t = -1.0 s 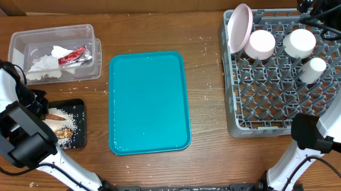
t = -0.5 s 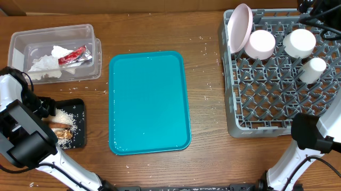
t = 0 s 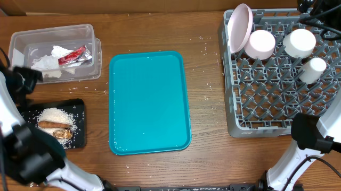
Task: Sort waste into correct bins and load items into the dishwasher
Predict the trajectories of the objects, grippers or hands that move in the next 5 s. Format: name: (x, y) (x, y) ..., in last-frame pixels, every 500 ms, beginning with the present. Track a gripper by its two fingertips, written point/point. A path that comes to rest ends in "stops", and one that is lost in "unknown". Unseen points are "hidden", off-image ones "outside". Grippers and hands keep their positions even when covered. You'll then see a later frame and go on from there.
robot's left gripper: (35, 101)/(42, 83) (63, 68)/(81, 52) (82, 69)/(109, 52) stops
robot's right gripper: outside/(329, 14) outside/(329, 14) outside/(327, 13) (314, 0)/outside (315, 39)/outside (266, 66)/(298, 63) (244, 103)/(271, 93) (246, 105)/(273, 99) (244, 107)/(270, 106) (247, 106)/(274, 106) (247, 106)/(274, 106)

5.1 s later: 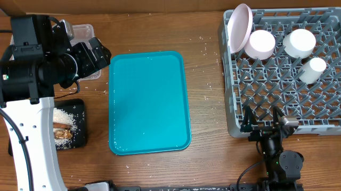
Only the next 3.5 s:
robot's left gripper: (82, 69)/(109, 53) (80, 78)/(109, 63) (99, 85)/(127, 84) (101, 102)/(128, 104) (93, 114)/(120, 112) (89, 113)/(118, 111) stops

